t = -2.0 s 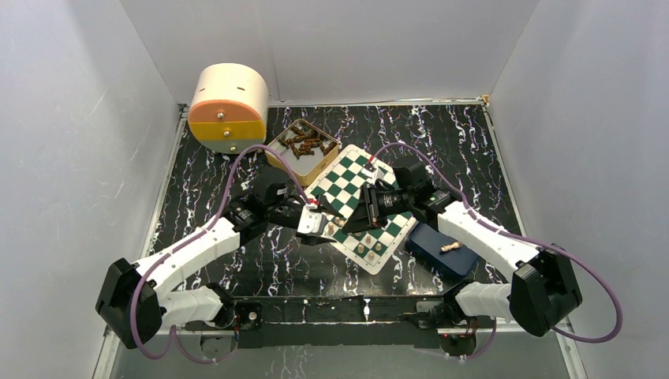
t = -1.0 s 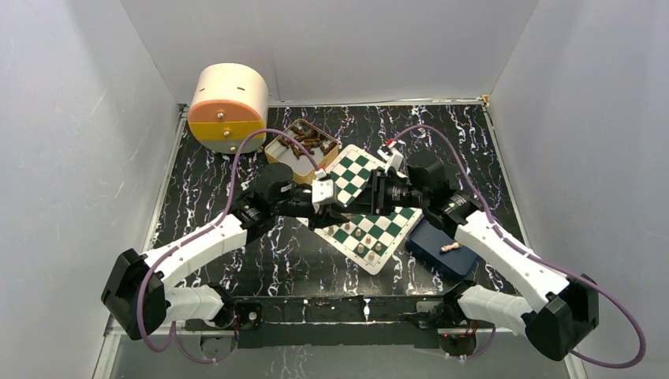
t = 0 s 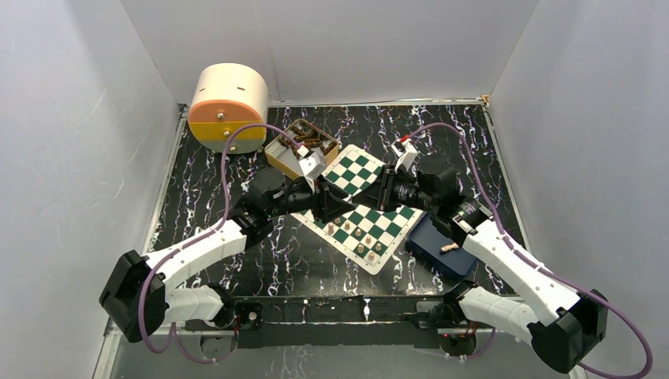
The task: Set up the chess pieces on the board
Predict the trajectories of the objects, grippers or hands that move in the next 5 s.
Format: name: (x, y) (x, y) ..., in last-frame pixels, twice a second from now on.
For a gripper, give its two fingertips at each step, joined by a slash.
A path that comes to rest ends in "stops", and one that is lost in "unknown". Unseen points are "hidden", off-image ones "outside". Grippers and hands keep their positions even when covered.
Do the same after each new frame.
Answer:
light wooden chess piece: (353, 200) (355, 206) (353, 225) (353, 235) (353, 238) (351, 240) hidden hidden hidden hidden hidden
robot's left gripper: (349, 195)/(354, 206) (323, 198)/(339, 221) (288, 187)/(314, 205) (264, 190)/(296, 199) stops
robot's right gripper: (354, 197)/(356, 197) (355, 205)/(357, 205) (350, 227)/(354, 226) (351, 234)/(354, 233) (347, 232)/(351, 230) (349, 237)/(352, 235) (349, 237)/(352, 236) (350, 238)/(354, 236) (350, 239)/(354, 237) (348, 240)/(355, 237) (344, 237)/(355, 233)

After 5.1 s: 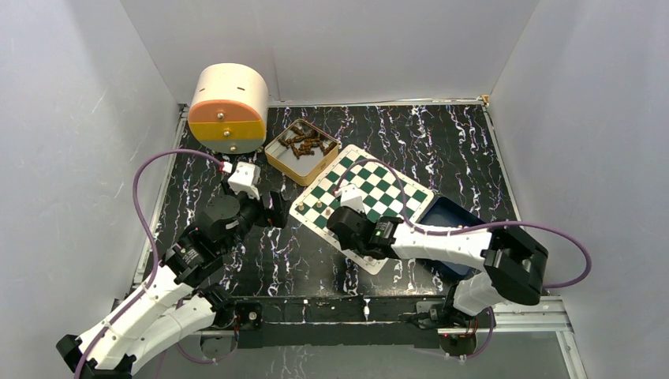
tall light wooden chess piece: hidden hidden hidden (448, 248) (448, 248) (448, 247) (449, 236) (438, 213) (422, 200) (396, 201) (391, 196)
robot's left gripper: (259, 191)/(291, 199) (274, 202)/(302, 213) (277, 208)/(303, 221) (278, 207)/(303, 222) (278, 206)/(303, 222) (278, 207)/(303, 222) (278, 207)/(303, 222) (288, 204)/(309, 213) (335, 189)/(348, 189) (372, 195)/(384, 195) (384, 200)/(393, 200)
robot's right gripper: (343, 235)/(355, 231) (374, 210)/(384, 210) (434, 210)/(442, 214) (450, 225)/(459, 234) (449, 238)/(457, 248) (448, 246)/(452, 250) (450, 235)/(453, 238) (441, 208)/(444, 212) (419, 196)/(420, 200) (394, 196)/(394, 201) (391, 192)/(391, 196)

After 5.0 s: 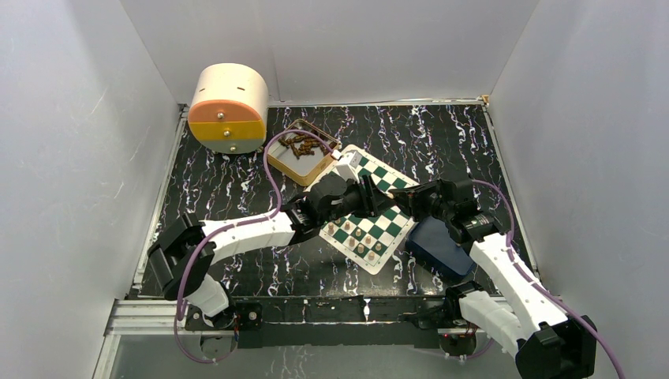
tall light wooden chess piece: (391, 196) (389, 196) (387, 198) (376, 205) (349, 219) (342, 228) (341, 233) stops
robot's left gripper: (384, 200)/(393, 200) (386, 197)/(389, 197) (385, 197)/(386, 197) (366, 205)/(367, 205) (338, 214)/(340, 215) (336, 227)/(337, 228) (337, 230)/(339, 231) (338, 232)/(339, 233) (339, 231)/(340, 232) (340, 230)/(341, 231) (339, 224)/(345, 232)
robot's right gripper: (391, 192)/(391, 196) (389, 193)/(389, 197) (387, 192)/(389, 201) (390, 195)/(402, 218) (397, 204)/(414, 225) (404, 205)/(422, 225) (409, 202)/(427, 222) stops

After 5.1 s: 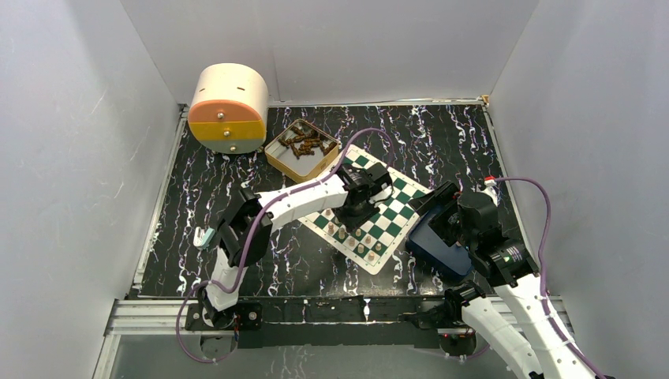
light wooden chess piece: hidden hidden hidden (460, 242) (460, 242) (460, 242) (460, 242) (460, 242) (459, 241) (459, 226) hidden
robot's left gripper: (341, 221)/(348, 230) (323, 182)/(347, 193) (309, 190)/(335, 197) (288, 200)/(311, 206) (282, 208)/(305, 217) (281, 207)/(305, 217) (279, 207)/(303, 217) (277, 206)/(302, 217) (275, 206)/(299, 216) (272, 207)/(296, 217) (268, 206)/(293, 215)
robot's right gripper: (411, 201)/(429, 221) (409, 205)/(429, 225) (420, 213)/(440, 232) (447, 220)/(457, 231) (468, 225)/(477, 237) (463, 232)/(470, 241) (462, 234)/(467, 241) (462, 235)/(466, 241) (462, 238)/(465, 240) (463, 218)/(465, 220) (430, 187)/(433, 188)

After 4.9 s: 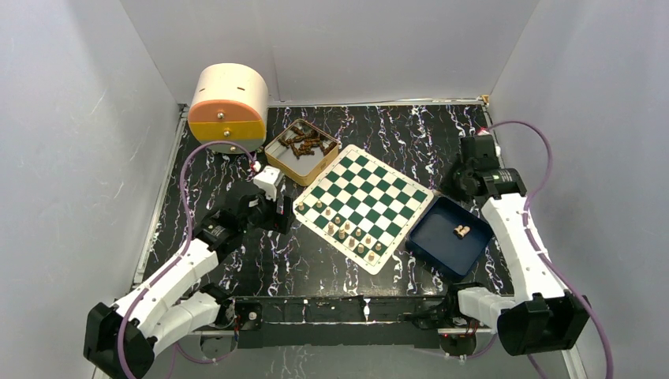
light wooden chess piece: hidden hidden (332, 209) (321, 219) stops
robot's left gripper: (270, 207)/(294, 216) (252, 202)/(281, 210) (238, 199)/(269, 205) (235, 199)/(267, 205) (235, 199)/(267, 205) (235, 199)/(267, 205) (235, 199)/(267, 205) (235, 200)/(267, 205) (235, 200)/(267, 205) (237, 200)/(270, 205) (269, 207)/(295, 218)
robot's right gripper: (440, 189)/(443, 191) (369, 191)/(372, 191) (329, 206)/(332, 206) (321, 217)/(324, 217) (322, 220)/(324, 219) (322, 219)/(324, 219) (320, 217)/(323, 216) (320, 217)/(323, 217) (317, 218)/(325, 216) (323, 206)/(334, 205) (386, 191)/(394, 193)

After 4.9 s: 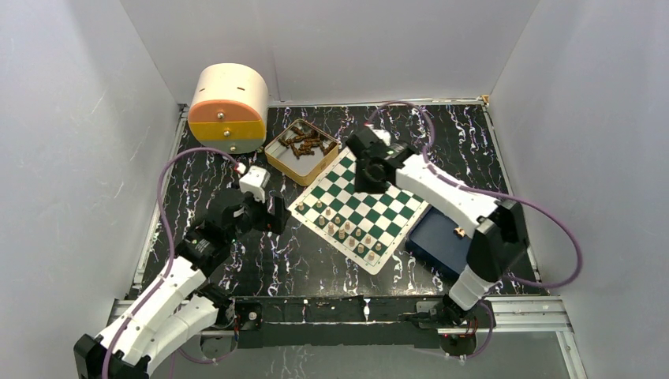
light wooden chess piece: (464, 230) (464, 230) (464, 230) (464, 230) (463, 232) (463, 229) (464, 223) hidden (359, 211) (322, 274) (315, 297)
light wooden pawn: (459, 229) (459, 229) (459, 229) (459, 229) (454, 220) (451, 214) (449, 213) (448, 214) hidden hidden hidden
robot's left gripper: (262, 202)/(290, 211) (271, 208)/(296, 220) (270, 206)/(295, 219) (269, 206)/(294, 218) (269, 205)/(294, 218) (269, 205)/(294, 218) (272, 207)/(295, 218) (297, 203)/(313, 205) (325, 198)/(336, 193) (322, 205)/(335, 200) (284, 210)/(306, 203)
robot's right gripper: (361, 190)/(371, 191) (441, 202)/(448, 206) (457, 221)/(464, 227) (461, 223)/(468, 229) (463, 230)/(468, 235) (463, 232)/(466, 234) (463, 214)/(466, 216) (417, 200)/(420, 201) (367, 205)/(369, 204) (346, 209)/(349, 208) (343, 221)/(348, 219)

